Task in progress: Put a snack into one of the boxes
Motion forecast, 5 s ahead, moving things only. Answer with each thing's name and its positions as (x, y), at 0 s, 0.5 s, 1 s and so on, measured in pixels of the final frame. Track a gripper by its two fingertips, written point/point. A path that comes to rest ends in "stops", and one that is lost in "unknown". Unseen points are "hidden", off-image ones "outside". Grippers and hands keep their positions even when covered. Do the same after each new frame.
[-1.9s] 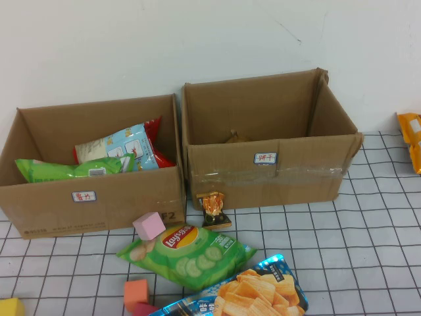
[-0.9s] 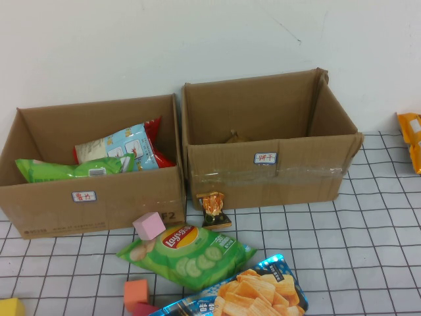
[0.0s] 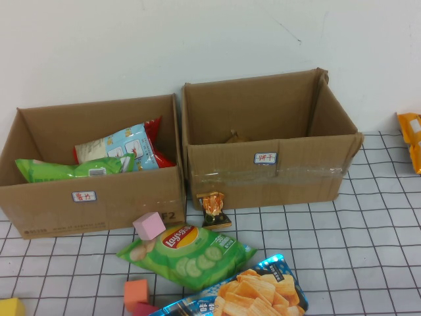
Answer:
blue chip bag: (230, 302) (230, 302) (230, 302) (230, 302) (230, 302) (230, 302) (230, 302) (230, 302) (230, 302) (224, 293) (191, 238)
robot's left gripper: outside outside outside outside (93, 301)/(115, 314) (153, 276)/(175, 294) (170, 286)/(187, 298) (195, 314)/outside (197, 310)/outside outside (202, 278)/(202, 278)

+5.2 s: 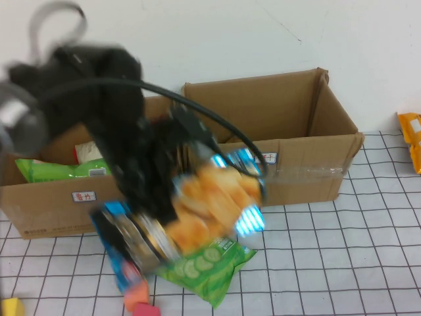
blue chip bag: (178, 217) (110, 124) (89, 97) (77, 136) stops
robot's left gripper: (163, 218)/(164, 218) (79, 108)/(80, 109) (70, 94)/(70, 95) (51, 107)/(66, 127) (38, 90)/(57, 100) (107, 214)/(107, 214) (147, 289)/(147, 289) (189, 315)/outside (192, 275)/outside (199, 250)/(199, 299) (207, 257)/(205, 303)

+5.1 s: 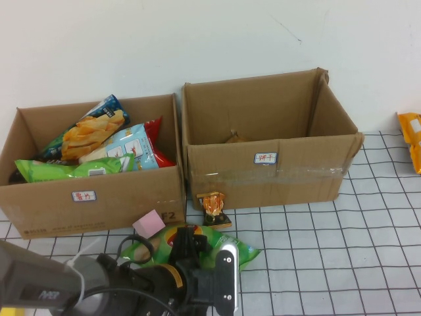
green Lay's chip bag: (191, 253) (203, 234) (214, 214) (113, 115) (117, 97) (132, 119) (129, 130) stops
light pink cube: (149, 224) hidden hidden (142, 239) stops
robot's left gripper: (208, 253)/(208, 299) (213, 255)/(214, 265) (217, 217)/(222, 228) (109, 102)/(121, 108) (116, 81)/(126, 86) (124, 97)/(152, 108) (100, 33)/(102, 34) (57, 162)/(57, 162) (43, 273)/(43, 273) (34, 279)/(34, 279) (16, 263)/(17, 263)
robot's right gripper: outside outside outside outside outside outside outside outside outside (276, 214)/(276, 214) (231, 207)/(231, 207)

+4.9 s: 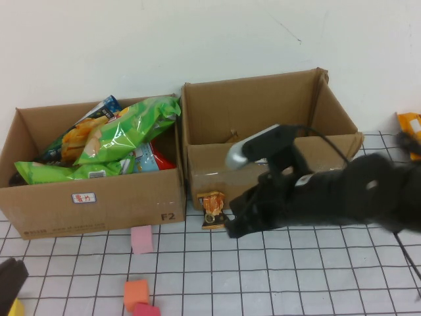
small orange and black snack packet: (214, 211) (214, 211) (214, 211) (210, 212) (194, 200) (184, 118) hidden hidden hidden hidden hidden
robot's left gripper: (21, 266)/(21, 266) (9, 257)/(9, 257) (7, 258)/(7, 258) (5, 258)/(5, 258) (5, 259)/(5, 259) (5, 259)/(5, 259) (7, 260)/(7, 260) (22, 277)/(22, 277) (49, 314)/(49, 314) outside outside
robot's right gripper: (234, 207)/(234, 207) (227, 224)/(233, 221) (195, 223)/(225, 211) (200, 218)/(224, 213) (190, 213)/(192, 213) (189, 116)/(190, 115) (272, 101)/(294, 99) (303, 59)/(304, 59) (407, 80)/(407, 80) outside outside

